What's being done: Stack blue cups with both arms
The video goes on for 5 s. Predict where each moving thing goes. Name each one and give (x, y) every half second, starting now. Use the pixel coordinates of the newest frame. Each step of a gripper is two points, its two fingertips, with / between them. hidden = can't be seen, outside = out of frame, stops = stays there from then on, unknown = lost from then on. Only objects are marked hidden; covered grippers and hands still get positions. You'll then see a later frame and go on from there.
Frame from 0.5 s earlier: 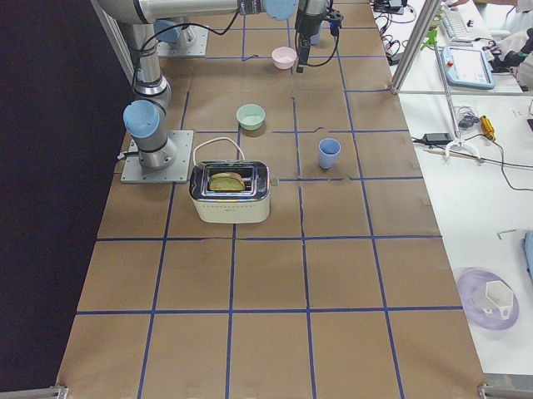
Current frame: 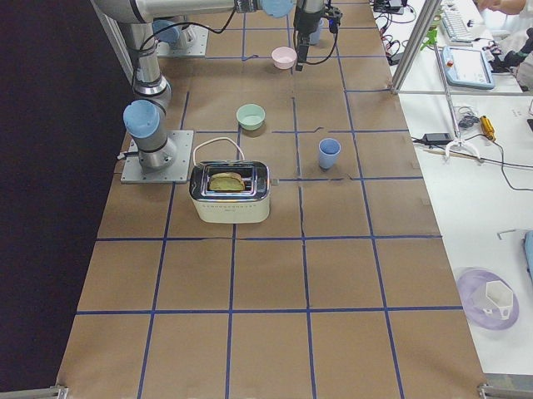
blue cup: (329, 153) (329, 153) (329, 153) (329, 153) (329, 153) (329, 153) (327, 153) (326, 152) (324, 140) (322, 122) (321, 112)
blue cup: (314, 32) hidden hidden hidden hidden (314, 32) (315, 32) (317, 32) (318, 45) (319, 66) (320, 77)
right gripper: (299, 71)/(300, 63) (314, 87)/(315, 79) (329, 103)/(330, 95) (334, 122)/(335, 114) (332, 144)/(333, 135) (330, 163)/(331, 154) (329, 160)/(330, 153) (328, 157)/(328, 153) (327, 144)/(327, 141) (325, 125)/(325, 121) (323, 115)/(323, 111)
left gripper: outside outside outside outside outside (314, 34)/(314, 28) (316, 33)/(316, 28) (318, 32)/(318, 28) (319, 45)/(319, 41) (320, 65)/(320, 62) (321, 74)/(321, 70)

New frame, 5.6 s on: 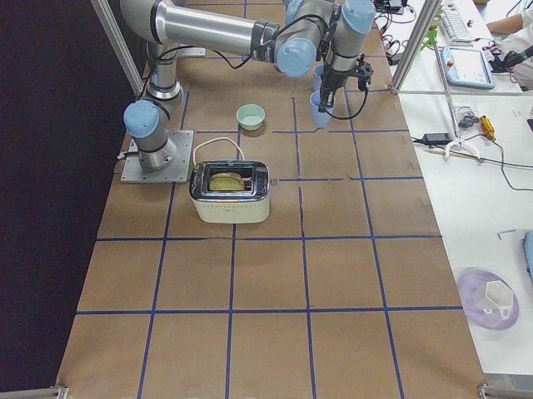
blue cup: (321, 110) (330, 94) (332, 70) (329, 58) (324, 57) (323, 61) (323, 66) (323, 71) stops
right gripper: (322, 112)/(322, 109) (330, 94)/(330, 91) (331, 68)/(331, 65) (328, 56)/(328, 53) (322, 55)/(323, 52) (321, 57)/(322, 53) (322, 59)/(324, 54) (323, 61)/(325, 56) (312, 65)/(314, 59) (302, 69)/(303, 62) (291, 73)/(292, 66)

